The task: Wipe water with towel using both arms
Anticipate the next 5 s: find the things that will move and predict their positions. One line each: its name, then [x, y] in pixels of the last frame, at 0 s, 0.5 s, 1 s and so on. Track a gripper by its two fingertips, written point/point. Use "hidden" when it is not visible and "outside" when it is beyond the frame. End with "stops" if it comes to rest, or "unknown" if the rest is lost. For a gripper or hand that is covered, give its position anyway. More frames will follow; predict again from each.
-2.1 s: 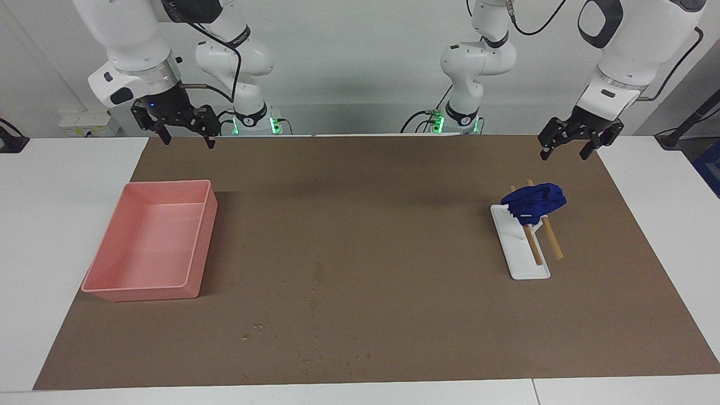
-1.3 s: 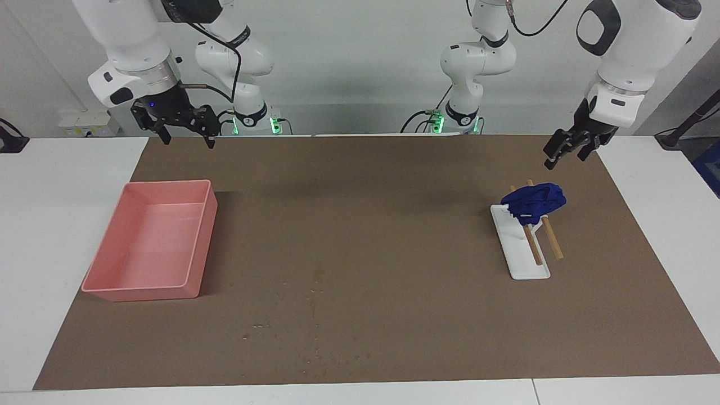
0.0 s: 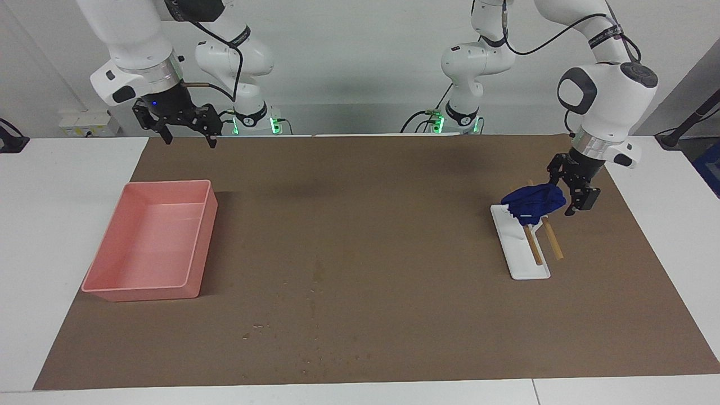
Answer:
dark blue towel: [533, 202] [529, 205] [525, 209] [524, 204] [476, 189] [405, 166] [362, 140] [343, 126] [344, 129] [338, 138] [325, 161]
robot's left gripper: [570, 214]/[552, 190] [551, 217]/[536, 194] [536, 210]/[533, 204] [536, 203]/[534, 196] [494, 191]/[491, 184] [408, 163]/[406, 157] [358, 135]/[356, 128] [340, 126]/[337, 120] [343, 128]/[340, 122] [354, 136]/[347, 123] [446, 169]/[418, 143]
robot's right gripper: [171, 141]/[212, 145] [172, 141]/[213, 144] [174, 141]/[212, 145] [178, 143]/[210, 146] [203, 141]/[233, 148] [271, 133]/[293, 147] [315, 134]/[330, 155] [328, 141]/[341, 162] [335, 149]/[339, 154] [333, 152]/[335, 155] [313, 179]/[316, 182]

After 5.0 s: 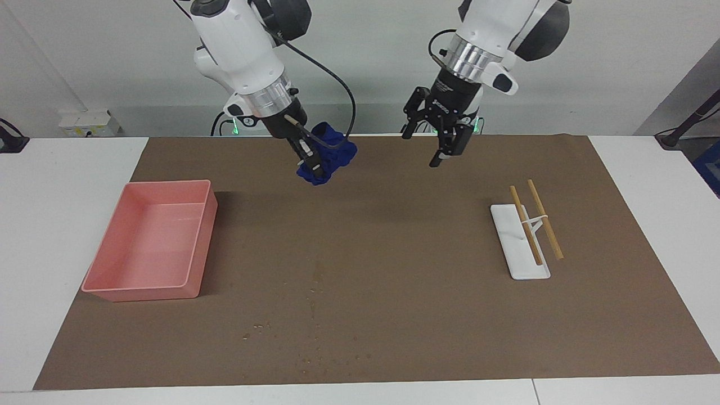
dark blue towel: [326, 154] [310, 254] [300, 320] [301, 341] [307, 322] [319, 283] [314, 243] [296, 209] [255, 198] [185, 212] [171, 221]
robot's left gripper: [440, 167]/[412, 141] [491, 179]/[471, 152] [526, 169]/[528, 146] [529, 156]/[559, 149] [538, 153]/[575, 152] [539, 155]/[577, 155] [535, 157]/[573, 158] [544, 170]/[583, 172] [540, 168]/[578, 168] stops
robot's right gripper: [315, 175]/[318, 178] [300, 270]/[303, 273] [292, 345]/[295, 348] [298, 360]/[300, 362] [306, 346]/[309, 349] [319, 298]/[321, 301] [315, 253]/[318, 256] [294, 213]/[297, 215] [235, 195]/[239, 198] [161, 214]/[165, 216] [162, 232]/[166, 233]

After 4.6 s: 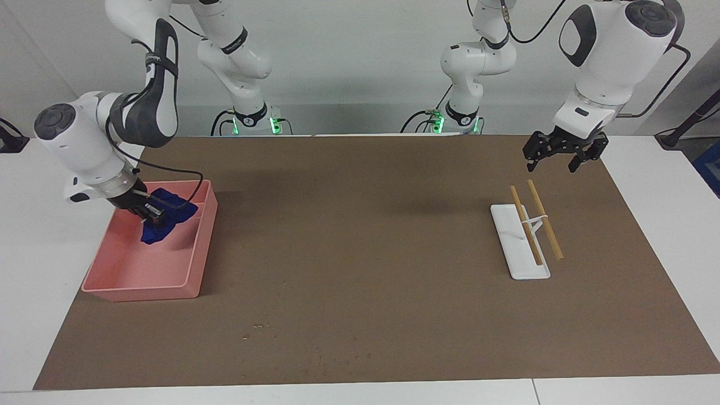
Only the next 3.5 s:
robot's right gripper: [157, 223]/[161, 224] [164, 231]/[167, 232] [144, 215]/[171, 222] [183, 190]/[221, 192] [178, 156]/[220, 157] [181, 150]/[223, 153] [179, 149]/[220, 152] [172, 148]/[214, 152]

